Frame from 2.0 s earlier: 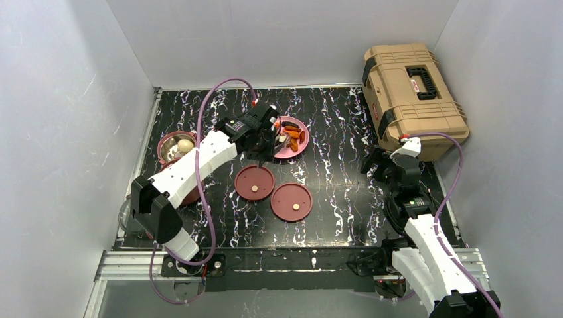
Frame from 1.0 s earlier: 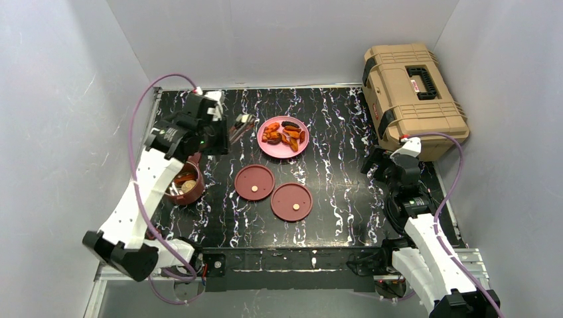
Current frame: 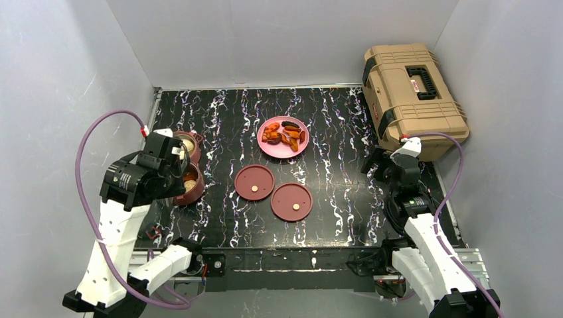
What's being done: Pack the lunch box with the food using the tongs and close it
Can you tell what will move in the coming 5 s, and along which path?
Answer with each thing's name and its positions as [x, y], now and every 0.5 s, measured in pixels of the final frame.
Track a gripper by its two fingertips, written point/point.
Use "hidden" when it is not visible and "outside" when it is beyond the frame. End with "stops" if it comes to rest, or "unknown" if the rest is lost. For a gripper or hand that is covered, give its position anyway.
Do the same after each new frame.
metal tongs: [179, 167] [181, 173] [182, 179] [183, 182] [197, 174] [245, 150] [275, 147] [283, 140] stops
sushi roll piece: [182, 154] [182, 162] [183, 171] [183, 175] hidden hidden hidden hidden hidden hidden hidden
robot's left gripper: [166, 188]/[175, 188] [165, 197]/[175, 196] [168, 199]/[178, 199] [168, 199]/[180, 199] [187, 185]/[196, 185] [228, 166]/[236, 167] [261, 155]/[269, 156] [266, 150]/[275, 151] [269, 150]/[277, 150] stops

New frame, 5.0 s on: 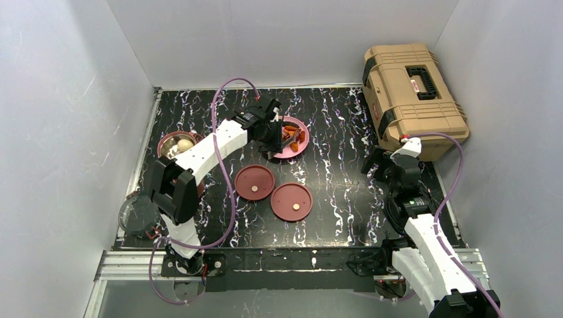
metal tongs: [283, 143] [282, 140] [276, 134] [251, 129] [211, 146] [188, 166] [179, 169] [179, 179] [181, 184] stops
orange salmon piece: [291, 134] [288, 128] [282, 119] [257, 111] [217, 129] [194, 151] [184, 155] [185, 167] [188, 173] [189, 176] [191, 178]
robot's left gripper: [272, 151]/[279, 152] [270, 152]/[277, 153] [267, 150]/[273, 150] [242, 141]/[248, 141] [202, 166]/[209, 166] [175, 185]/[183, 185] [170, 190]/[178, 189] [172, 195]/[180, 195] [174, 204]/[182, 203] stops

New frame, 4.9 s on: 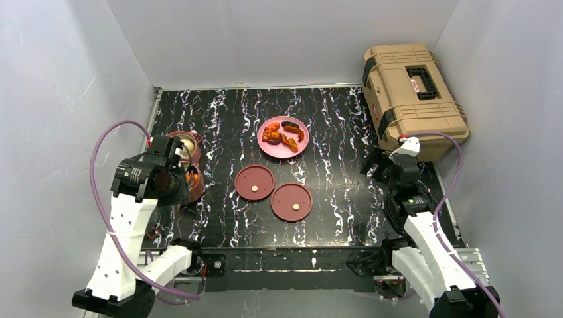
metal tongs: [183, 186] [203, 166] [222, 145] [262, 143] [279, 146] [278, 152] stops
robot's left gripper: [172, 202]/[182, 201] [173, 194]/[180, 193] [210, 158]/[216, 158] [255, 145]/[260, 147] [258, 161]/[264, 163] [263, 163]/[270, 163] [265, 165]/[272, 166] [267, 164]/[276, 165] [272, 160]/[279, 161] [270, 160]/[276, 161] [268, 155]/[273, 156]

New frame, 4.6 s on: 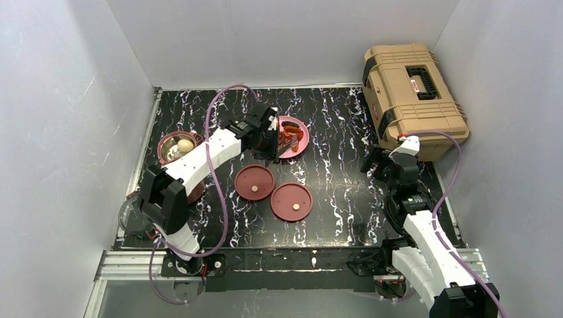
metal tongs: [281, 152] [282, 150] [283, 150] [282, 150] [282, 151] [280, 150] [275, 148] [260, 143] [240, 140] [203, 161] [181, 173]
golden fried food piece: [294, 142] [294, 142] [294, 141] [294, 141] [293, 141] [291, 141] [285, 140] [268, 135] [247, 132] [208, 153] [184, 168]
robot's left gripper: [269, 158]/[275, 159] [268, 155]/[273, 156] [270, 157]/[277, 158] [269, 160]/[276, 162] [271, 160]/[278, 161] [266, 158]/[273, 160] [262, 154]/[268, 156] [255, 153]/[262, 155] [226, 149]/[233, 150] [192, 170]/[199, 170] [168, 185]/[176, 185]

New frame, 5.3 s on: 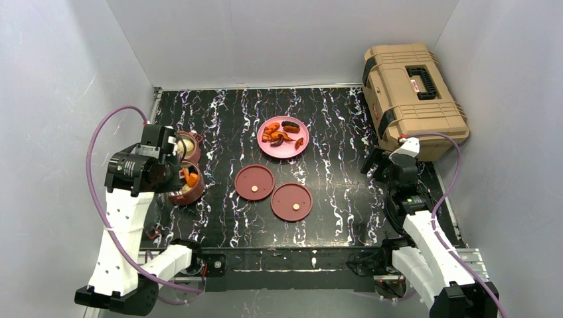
metal tongs: [174, 177] [174, 183] [183, 174] [211, 154] [250, 138] [257, 136] [255, 141] stops
golden fried food piece: [177, 174] [175, 186] [174, 190] [174, 190] [174, 190] hidden hidden hidden hidden hidden hidden
robot's left gripper: [161, 187]/[170, 187] [162, 189]/[171, 189] [166, 186]/[176, 187] [204, 158]/[212, 160] [237, 145]/[243, 147] [242, 145]/[248, 147] [241, 147]/[248, 150] stops

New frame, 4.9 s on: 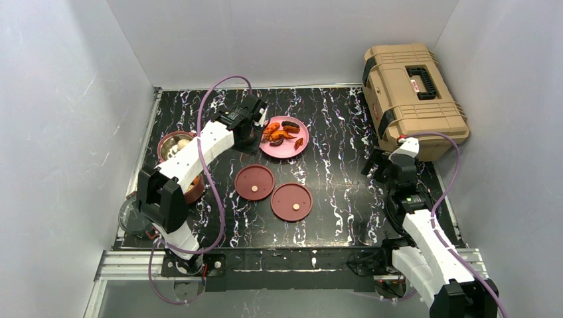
metal tongs: [255, 142] [258, 141] [258, 138] [245, 132] [223, 134] [198, 143] [178, 151] [184, 148] [221, 137] [250, 133] [256, 132]
small red sausage piece: [266, 137] [268, 135] [267, 132] [253, 125] [230, 126] [204, 133] [184, 142] [184, 143] hidden hidden hidden
robot's left gripper: [244, 150]/[250, 153] [246, 153]/[253, 156] [246, 152]/[252, 154] [241, 145]/[247, 147] [197, 137]/[204, 138] [169, 154]/[176, 153] [171, 160]/[179, 159] [173, 159]/[181, 157] [216, 145]/[223, 146] [238, 142]/[245, 145] [239, 136]/[245, 140]

